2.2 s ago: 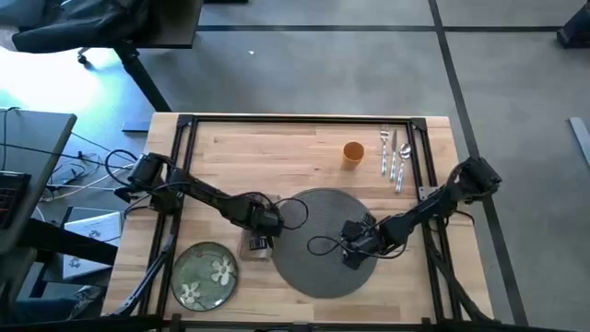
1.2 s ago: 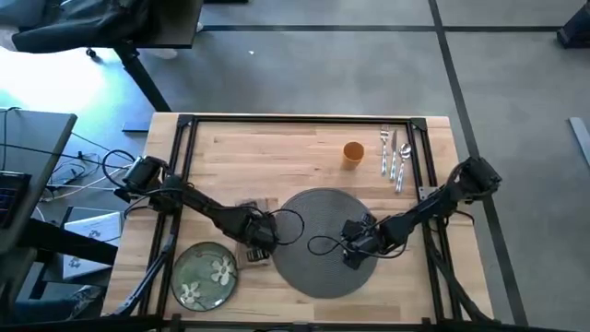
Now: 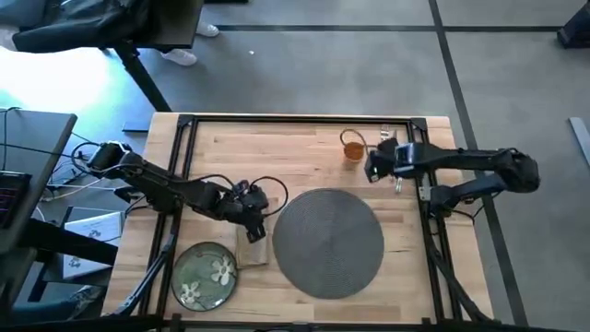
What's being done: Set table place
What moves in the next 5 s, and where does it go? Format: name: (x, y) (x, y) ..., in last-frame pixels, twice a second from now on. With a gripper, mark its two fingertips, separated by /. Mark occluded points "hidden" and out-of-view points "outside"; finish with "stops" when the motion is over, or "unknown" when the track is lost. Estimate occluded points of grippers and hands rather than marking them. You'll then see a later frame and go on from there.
silver fork: (384, 150) (384, 150) (384, 150) (384, 150) (385, 149) (386, 129) (363, 131) (337, 141) (322, 155) (307, 169) (298, 181)
left gripper: (260, 234)/(258, 221) (258, 235)/(256, 221) (257, 235)/(255, 221) (257, 235)/(255, 221) (257, 235)/(255, 221) (260, 234)/(258, 219) (278, 221)/(274, 206) (296, 208)/(289, 193) (299, 203)/(293, 189) (303, 199)/(297, 185) (305, 196)/(301, 185)
right gripper: (370, 173)/(374, 160) (373, 166)/(383, 159) (376, 157)/(389, 154) (378, 154)/(388, 152) (383, 153)/(387, 152) (384, 138)/(389, 136) (360, 142)/(364, 139) (334, 151)/(336, 147) (319, 163)/(322, 159) (305, 175)/(307, 171) (297, 184)/(299, 179)

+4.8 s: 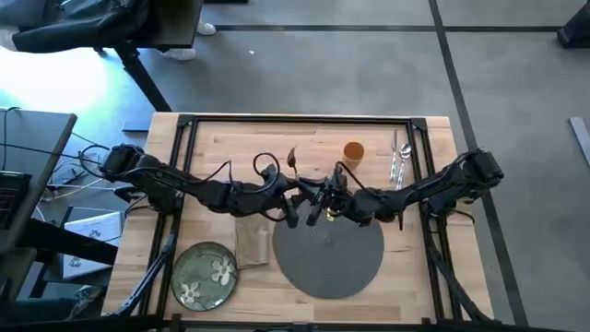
silver fork: (298, 178) (298, 191) (284, 206) (265, 217) (254, 223) (254, 228) (255, 234) (255, 236) (256, 238) (254, 240) hidden
left gripper: (305, 196)/(300, 183) (304, 198)/(301, 191) (289, 212)/(288, 208) (270, 230)/(269, 226) (258, 241)/(257, 237) (256, 243)/(254, 240) (257, 245)/(253, 242) stops
right gripper: (297, 183)/(299, 178) (298, 189)/(302, 180) (314, 190)/(318, 180) (328, 194)/(334, 182) (332, 202)/(339, 187) (330, 207)/(338, 192) (329, 207)/(336, 193) (329, 207)/(336, 193) (329, 207)/(336, 193) (329, 207)/(336, 193) (309, 230)/(310, 216)

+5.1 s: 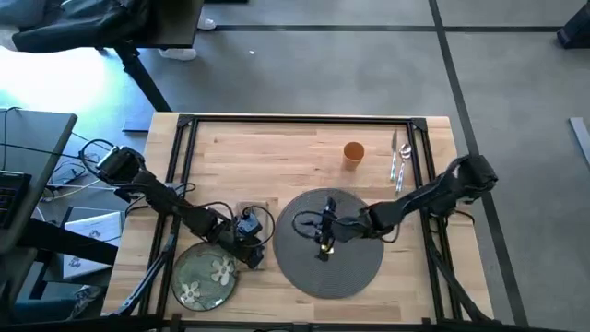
left gripper: (257, 247)/(251, 244) (256, 247)/(250, 244) (256, 247)/(249, 244) (253, 247)/(246, 244) (252, 246)/(244, 243) (248, 245)/(240, 240) (242, 244)/(235, 235) (243, 244)/(237, 237) (246, 245)/(240, 239) (247, 244)/(242, 239) (250, 241)/(244, 235)
right gripper: (304, 236)/(303, 222) (281, 231)/(283, 217) (268, 228)/(270, 215) (261, 226)/(263, 214) (258, 226)/(261, 215) (276, 229)/(278, 217) (306, 235)/(308, 221) (320, 244)/(323, 229) stops

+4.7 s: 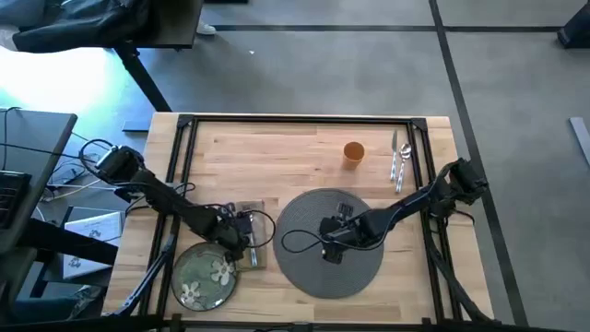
silver knife: (394, 156) (394, 156) (394, 156) (394, 156) (394, 156) (394, 156) (394, 156) (392, 155) (390, 156) (387, 161) (385, 166)
right gripper: (322, 243)/(325, 228) (322, 243)/(325, 228) (335, 234)/(339, 220) (361, 194)/(368, 183) (378, 175)/(388, 168) (385, 168)/(396, 165) (388, 167)/(396, 165) (390, 167)/(394, 165) (388, 168)/(393, 166) (385, 173)/(390, 171) (383, 180)/(388, 178)

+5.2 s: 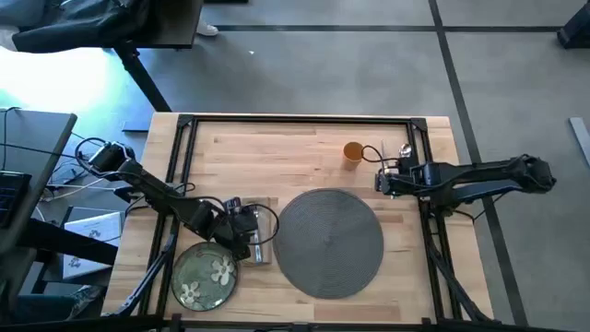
silver knife: (384, 168) (379, 192) (372, 223) (366, 245) (359, 236) (356, 231) (359, 236) stops
left gripper: (249, 239)/(244, 231) (250, 240)/(245, 231) (252, 240)/(247, 232) (254, 241)/(249, 232) (255, 241)/(250, 232) (255, 241)/(251, 232) (255, 241)/(251, 232) (259, 240)/(254, 232) (264, 238)/(260, 230) (269, 236)/(265, 228) (274, 233)/(271, 225)
right gripper: (383, 183)/(387, 181) (380, 205)/(384, 202) (373, 235)/(377, 233) (366, 258)/(370, 256) (359, 251)/(364, 249) (355, 247)/(361, 245) (356, 246)/(366, 242) (367, 217)/(378, 211) (377, 193)/(388, 187) (382, 184)/(393, 179) (387, 174)/(398, 171)

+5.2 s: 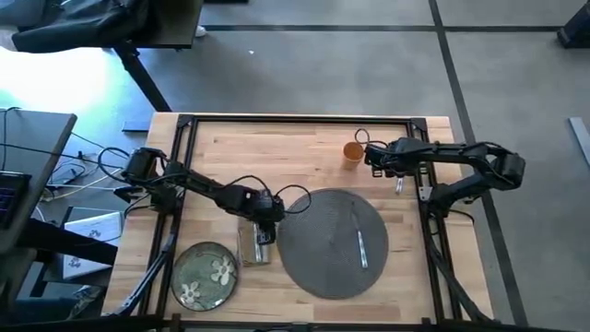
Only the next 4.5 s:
silver knife: (360, 239) (360, 239) (359, 239) (352, 237) stops
silver spoon: (402, 168) (402, 168) (402, 168) (403, 169) (403, 169) (398, 167) (393, 165) (384, 175) (368, 209) (361, 222)
right gripper: (389, 171)/(400, 168) (389, 171)/(400, 168) (391, 171)/(402, 169) (395, 175)/(404, 173) (398, 178)/(405, 176) (395, 179)/(401, 177) (391, 178)/(396, 176) (383, 188)/(389, 186) (369, 223)/(374, 220) (361, 236)/(366, 233)

